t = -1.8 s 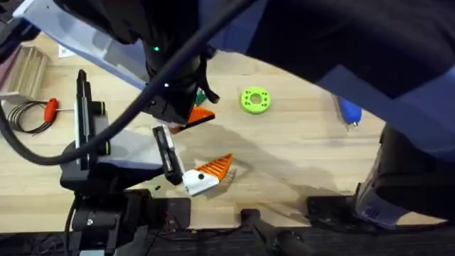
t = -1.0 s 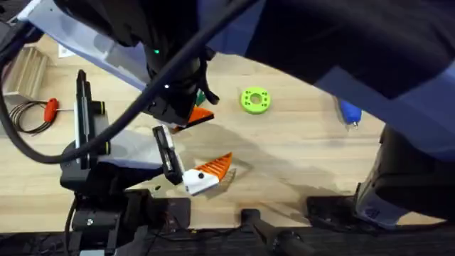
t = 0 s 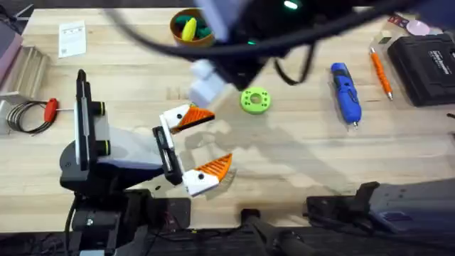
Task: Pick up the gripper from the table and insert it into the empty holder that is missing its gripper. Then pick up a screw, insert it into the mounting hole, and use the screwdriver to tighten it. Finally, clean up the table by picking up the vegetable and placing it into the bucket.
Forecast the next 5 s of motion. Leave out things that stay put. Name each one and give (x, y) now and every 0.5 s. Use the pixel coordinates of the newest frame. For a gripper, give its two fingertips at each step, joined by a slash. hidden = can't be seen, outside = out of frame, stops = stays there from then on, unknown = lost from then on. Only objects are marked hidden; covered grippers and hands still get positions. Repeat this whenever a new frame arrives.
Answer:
left gripper: (215, 116)/(232, 154) (215, 116)/(232, 154) (215, 116)/(232, 154) (215, 116)/(232, 154) (216, 119)/(229, 149) (221, 130)/(224, 137) stops
right gripper: (199, 100)/(205, 97) (282, 86)/(287, 83) (336, 73)/(341, 70) (331, 77)/(337, 75) (331, 77)/(337, 75) (331, 77)/(337, 75) (340, 68)/(385, 70) (333, 76)/(386, 77) (320, 88)/(374, 82) (323, 89)/(364, 83) (330, 86)/(356, 84)

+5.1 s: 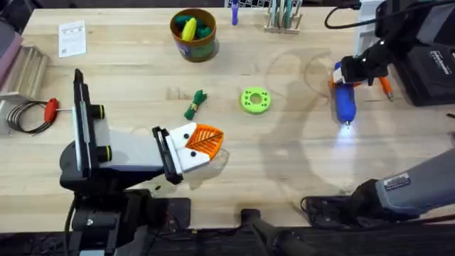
blue electric screwdriver: (344, 93) (357, 52) (349, 15) (303, 15) (248, 24) (204, 35) (179, 49) (166, 62) (164, 67) (163, 70) (163, 70)
right gripper: (331, 85)/(354, 84) (346, 36)/(369, 38) (343, 5)/(371, 6) (295, 1)/(318, 0) (236, 2)/(251, 0) (191, 15)/(201, 7) (167, 49)/(177, 24) (154, 70)/(164, 37) (151, 75)/(162, 41) (150, 78)/(161, 44) (150, 78)/(161, 45)

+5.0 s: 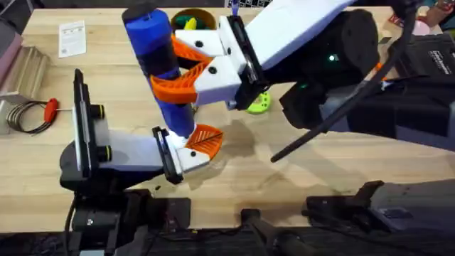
blue electric screwdriver: (163, 70) (166, 47) (183, 31) (261, 46) (307, 56) (317, 71) (312, 80) stops
left gripper: (223, 132)/(223, 134) (223, 132)/(223, 134) (223, 132)/(223, 134) (223, 132)/(223, 134) (223, 132)/(223, 134) (223, 132)/(223, 134) (222, 131)/(224, 136) (215, 122)/(225, 140) (192, 106)/(215, 122) (170, 90)/(205, 105) (182, 84)/(187, 93)
right gripper: (150, 78)/(161, 45) (142, 35)/(154, 20) (152, 7)/(164, 4) (235, 43)/(245, 23) (286, 62)/(293, 40) (298, 78)/(303, 59) (295, 93)/(300, 67) (294, 90)/(304, 57) (305, 84)/(333, 59) (316, 78)/(361, 61) (316, 101)/(358, 88)

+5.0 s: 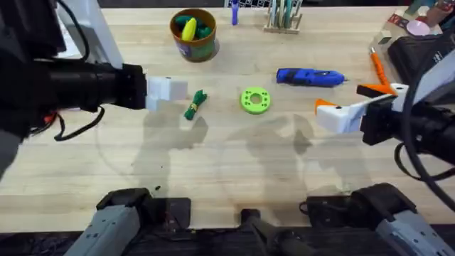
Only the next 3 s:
green toy vegetable bundle: (196, 105) (196, 105) (196, 105) (195, 104) (191, 70) (188, 16) (191, 9)
left gripper: (182, 84)/(187, 93) (186, 92)/(198, 102) (192, 100)/(209, 110) (191, 103)/(202, 110) (188, 69)/(197, 74) (184, 12)/(195, 17) (186, 4)/(197, 8)

